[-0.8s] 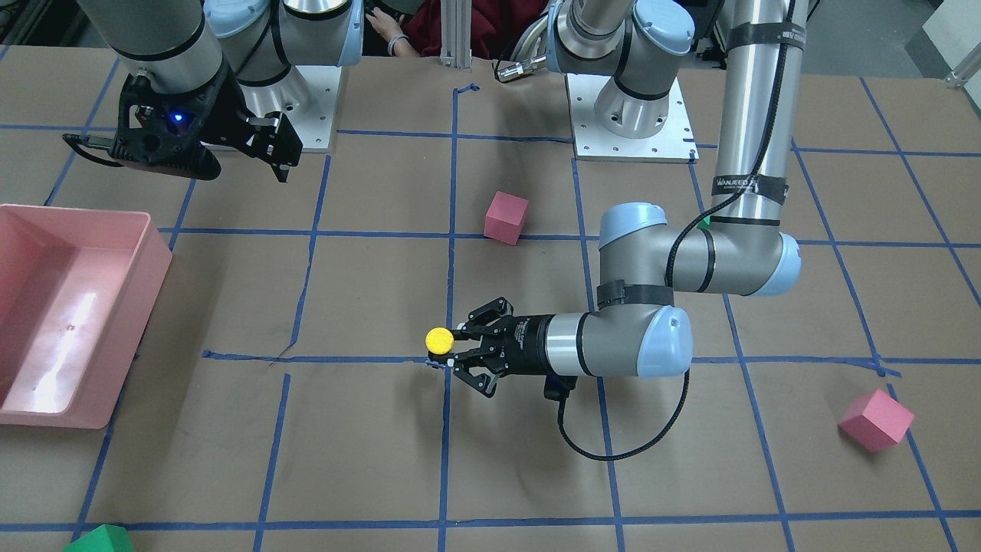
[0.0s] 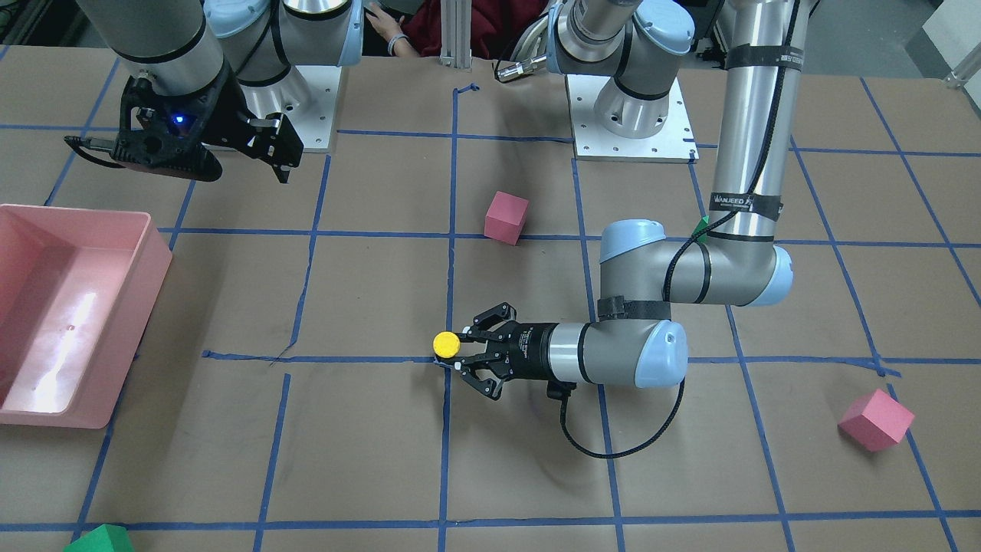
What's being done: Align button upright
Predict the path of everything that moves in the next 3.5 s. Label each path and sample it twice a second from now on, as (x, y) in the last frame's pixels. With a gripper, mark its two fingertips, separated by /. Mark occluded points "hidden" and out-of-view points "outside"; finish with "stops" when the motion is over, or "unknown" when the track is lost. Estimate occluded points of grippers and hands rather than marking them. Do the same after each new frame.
robot's left gripper: (451, 339)/(447, 359) (466, 335)/(456, 376) (484, 329)/(459, 378) (533, 279)/(483, 304) (609, 210)/(543, 214) (650, 178)/(575, 168) (656, 185)/(580, 172) (660, 184)/(585, 172)
robot's right gripper: (284, 176)/(212, 166) (275, 181)/(201, 170) (244, 198)/(167, 186) (250, 217)/(173, 206) stops

